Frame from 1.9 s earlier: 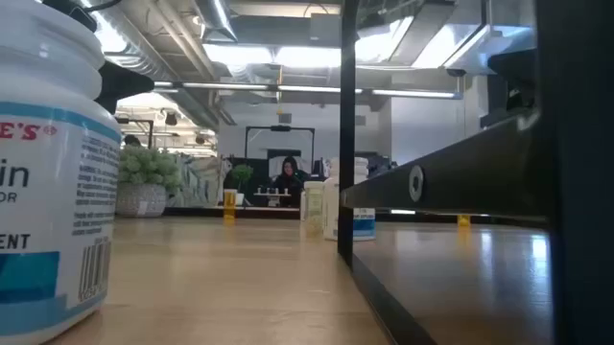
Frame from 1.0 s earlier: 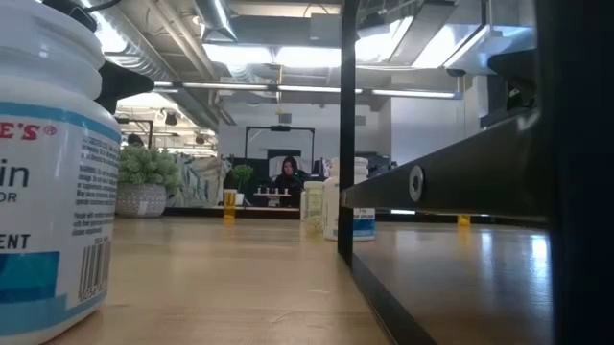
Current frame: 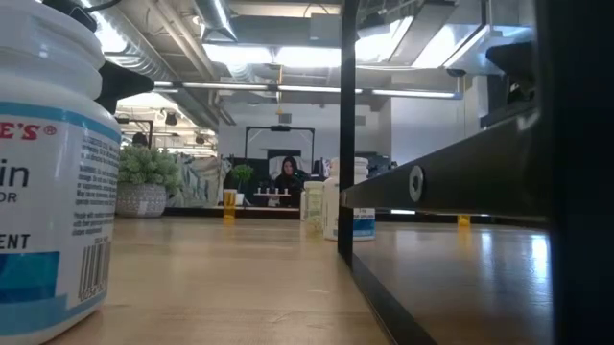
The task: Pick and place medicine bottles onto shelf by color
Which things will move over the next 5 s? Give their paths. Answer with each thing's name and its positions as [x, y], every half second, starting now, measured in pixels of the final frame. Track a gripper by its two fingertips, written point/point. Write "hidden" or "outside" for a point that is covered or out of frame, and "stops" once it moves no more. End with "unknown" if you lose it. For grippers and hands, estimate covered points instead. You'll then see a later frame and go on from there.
robot's left gripper: [154, 85]/[153, 84] [154, 85]/[153, 84] [154, 85]/[153, 84] [161, 57]/[160, 55] [169, 55]/[169, 55] [194, 24]/[195, 24] [203, 25]/[204, 25] stops
robot's right gripper: [488, 52]/[487, 54] [470, 41]/[470, 41] [443, 60]/[443, 60] [435, 72]/[441, 76] [434, 101]/[455, 109] [440, 151]/[463, 153] [447, 184]/[468, 181] [450, 198]/[471, 194] [453, 203]/[470, 200] [456, 203]/[467, 200] [455, 196]/[464, 195]

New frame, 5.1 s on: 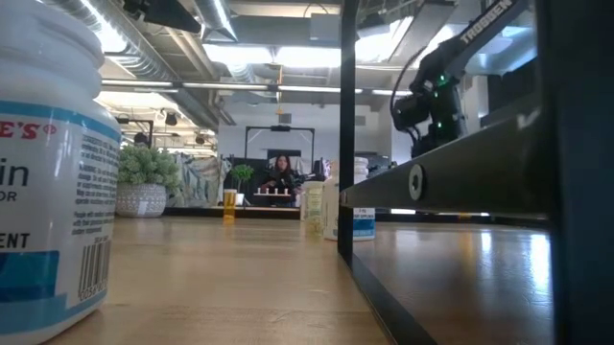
orange pill bottle: hidden [440, 135] [484, 67] hidden hidden hidden hidden hidden hidden hidden hidden
robot's left gripper: [204, 26]/[205, 26] [205, 25]/[205, 25] [208, 20]/[208, 20] [226, 4]/[226, 2] outside outside outside outside stops
robot's right gripper: [457, 190]/[465, 188] [438, 125]/[443, 127] [489, 54]/[492, 63] outside/[608, 10] outside outside outside outside outside outside outside

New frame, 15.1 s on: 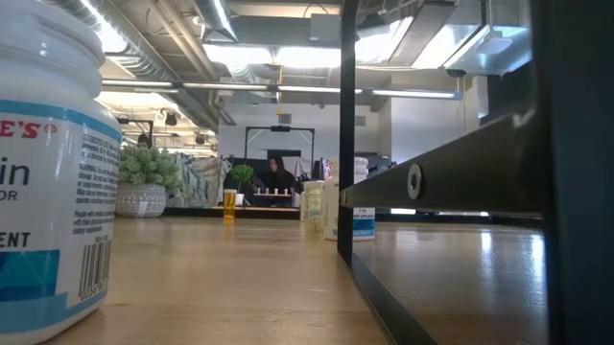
robot's left gripper: outside outside outside outside outside [255, 41]/[256, 38] stops
robot's right gripper: outside outside outside outside outside [434, 0]/[423, 15] [508, 51]/[497, 64] [570, 113]/[572, 119] [597, 158]/[607, 159] [601, 156]/[605, 160] [612, 173]/outside

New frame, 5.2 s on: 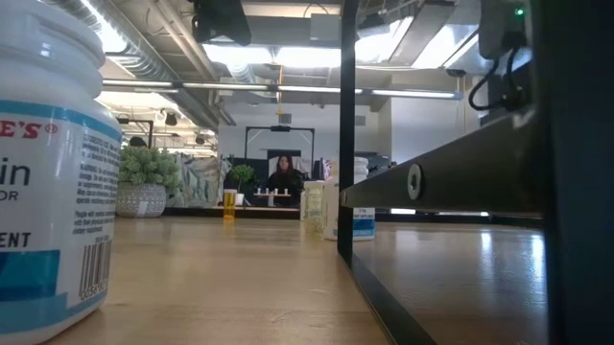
robot's left gripper: [253, 44]/[253, 41] [253, 44]/[253, 41] [253, 44]/[253, 41] [253, 44]/[253, 41] [253, 44]/[253, 41] [253, 44]/[253, 41] [253, 44]/[253, 41] [253, 44]/[253, 41] [252, 43]/[253, 41] [251, 38]/[251, 35] outside
robot's right gripper: [593, 172]/[609, 175] [604, 193]/outside [603, 199]/outside [610, 209]/outside [605, 203]/outside [564, 134]/[570, 141] [608, 5]/[589, 29] outside outside outside outside

